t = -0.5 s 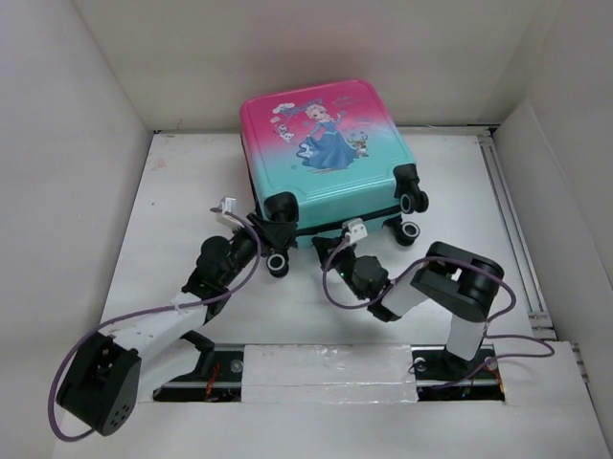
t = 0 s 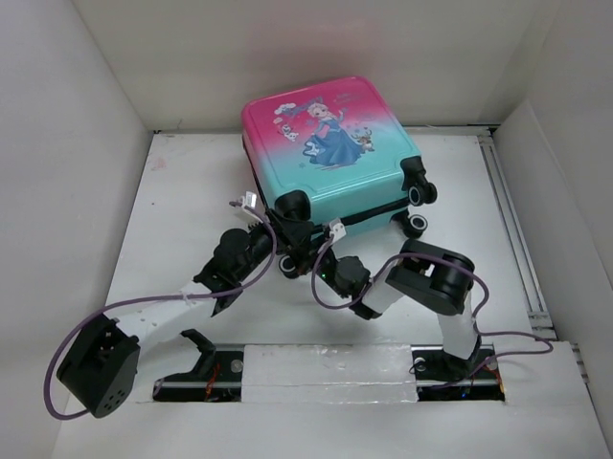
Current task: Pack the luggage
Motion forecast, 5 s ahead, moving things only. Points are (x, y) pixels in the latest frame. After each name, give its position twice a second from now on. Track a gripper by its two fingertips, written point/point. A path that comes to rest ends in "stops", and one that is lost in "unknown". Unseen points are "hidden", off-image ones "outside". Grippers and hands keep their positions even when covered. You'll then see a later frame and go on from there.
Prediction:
robot's left gripper: (302, 226)/(313, 223) (302, 220)/(313, 216) (276, 203)/(293, 202) (292, 266)/(303, 266) (294, 248)/(311, 248) (289, 243)/(305, 242) (297, 239)/(300, 239) (291, 240)/(294, 240) (275, 232)/(278, 231) (221, 218)/(246, 199) (210, 204)/(235, 191)
robot's right gripper: (281, 246)/(281, 246) (275, 245)/(280, 243) (287, 267)/(299, 259) (320, 245)/(338, 238) (309, 249)/(330, 240) (302, 240)/(327, 231) (295, 229)/(319, 220) (303, 231)/(321, 223) (318, 241)/(334, 233) (303, 250)/(303, 250) (294, 252)/(317, 234)

